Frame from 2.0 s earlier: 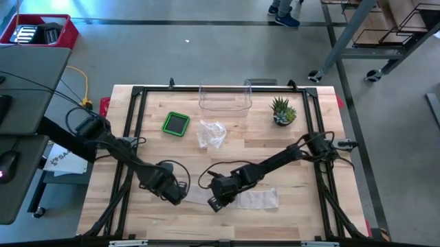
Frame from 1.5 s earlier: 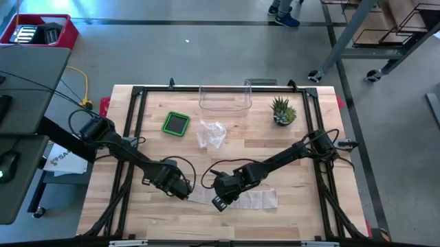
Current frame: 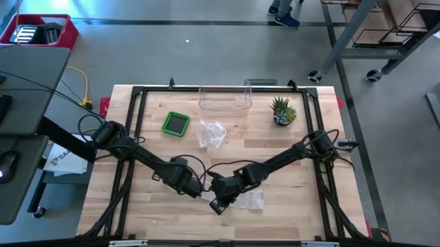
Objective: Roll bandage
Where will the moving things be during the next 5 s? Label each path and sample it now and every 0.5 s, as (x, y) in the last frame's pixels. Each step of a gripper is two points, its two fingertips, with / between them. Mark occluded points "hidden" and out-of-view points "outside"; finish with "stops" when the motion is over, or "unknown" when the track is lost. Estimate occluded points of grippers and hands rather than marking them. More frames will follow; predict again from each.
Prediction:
white gauze bandage: (227, 198) (222, 195) (216, 193) (213, 192) (213, 192) (213, 192) (212, 197) stops
robot's left gripper: (173, 179)/(178, 180) (182, 182)/(189, 185) (159, 166)/(167, 168) (168, 162)/(175, 164) (187, 158)/(187, 158) (188, 165)/(188, 165) (184, 176)/(184, 176) (176, 178)/(176, 178) (164, 191)/(165, 191) (166, 204)/(167, 204) (174, 209)/(174, 209)
robot's right gripper: (218, 205)/(218, 205) (218, 205)/(218, 205) (230, 201)/(230, 201) (235, 205)/(235, 205) (237, 214)/(237, 214) (256, 211)/(256, 211) (254, 193)/(254, 193) (252, 190)/(252, 190) (247, 192)/(247, 192) (242, 191)/(245, 190) (238, 190)/(243, 186)

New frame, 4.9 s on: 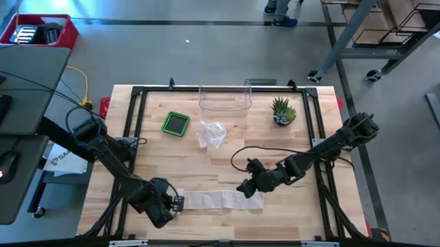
robot's left gripper: (169, 205)/(169, 205) (171, 197)/(173, 197) (182, 193)/(184, 194) (190, 191)/(193, 193) (188, 196)/(194, 198) (174, 208)/(180, 208) (174, 198)/(181, 198) (172, 200)/(179, 201) (175, 203)/(181, 203) (178, 198)/(179, 199) (177, 200)/(178, 200)
robot's right gripper: (237, 188)/(242, 185) (239, 192)/(244, 188) (237, 188)/(243, 185) (242, 194)/(246, 188) (241, 192)/(245, 187) (240, 191)/(245, 186) (240, 189)/(244, 184) (239, 188)/(244, 183) (239, 188)/(244, 183) (239, 189)/(244, 184) (236, 195)/(237, 194)

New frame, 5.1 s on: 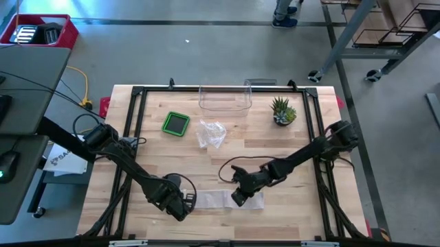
white gauze bandage: (218, 200) (218, 200) (220, 201) (224, 204) (226, 204) (228, 204) (227, 205) stops
robot's left gripper: (176, 200)/(178, 201) (174, 199)/(176, 199) (174, 196)/(175, 196) (170, 195)/(171, 195) (176, 201)/(178, 202) (189, 193)/(191, 194) (180, 202)/(182, 202) (171, 204)/(172, 205) (169, 205)/(170, 205) (168, 206)/(170, 206) (178, 204)/(179, 205)
robot's right gripper: (234, 199)/(234, 199) (244, 198)/(244, 198) (256, 200)/(256, 200) (266, 206)/(266, 206) (260, 208)/(260, 208) (255, 203)/(255, 203) (264, 205)/(264, 205) (260, 201)/(260, 201) (256, 202)/(256, 202) (258, 193)/(258, 193) (258, 193)/(258, 193)

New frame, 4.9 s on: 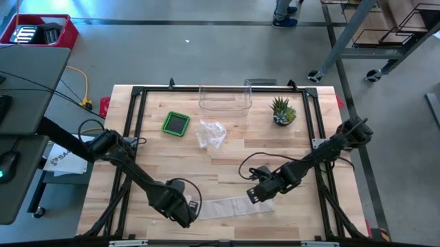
robot's left gripper: (176, 206)/(178, 206) (187, 206)/(190, 206) (195, 207)/(201, 209) (180, 200)/(188, 204) (169, 210)/(177, 214) (173, 204)/(179, 207) (176, 204)/(182, 205) (183, 206)/(184, 206) (173, 202)/(173, 202) (171, 201)/(171, 201) (177, 196)/(177, 196)
robot's right gripper: (258, 193)/(258, 193) (258, 193)/(258, 193) (260, 193)/(260, 193) (249, 199)/(249, 199) (241, 201)/(241, 201) (236, 197)/(236, 197) (233, 191)/(233, 191) (233, 193)/(233, 193) (234, 206)/(234, 206) stops

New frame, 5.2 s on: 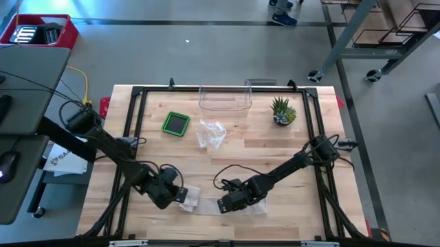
white gauze bandage: (221, 203) (225, 204) (225, 205) (222, 204) (221, 204) (221, 203) (221, 203) (218, 199) (217, 200) (216, 198) (216, 196)
robot's left gripper: (180, 196)/(180, 196) (192, 202)/(194, 203) (202, 208)/(207, 211) (195, 193)/(200, 196) (169, 195)/(174, 195) (177, 199)/(182, 200) (180, 201)/(182, 202) (178, 199)/(178, 199) (174, 202)/(174, 202) (171, 198)/(171, 198) (176, 190)/(176, 190)
robot's right gripper: (232, 207)/(232, 207) (232, 206)/(232, 206) (231, 206)/(231, 206) (230, 207)/(230, 207) (229, 210)/(229, 210) (227, 206)/(227, 206) (228, 206)/(228, 206) (234, 198)/(234, 198) (235, 201)/(235, 201) (240, 200)/(240, 200) (238, 199)/(238, 199)

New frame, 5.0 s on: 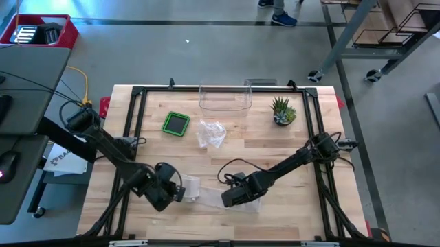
white gauze bandage: (216, 196) (221, 196) (226, 196) (229, 196) (230, 196) (231, 196) (232, 196) (231, 196) (222, 197) (215, 198) (211, 202)
robot's left gripper: (176, 190)/(176, 190) (187, 189)/(187, 189) (210, 194)/(211, 194) (207, 195)/(212, 199) (195, 185)/(200, 188) (196, 189)/(200, 190) (203, 193)/(208, 193) (205, 192)/(208, 193) (194, 192)/(194, 192) (180, 194)/(180, 194) (176, 198)/(176, 198)

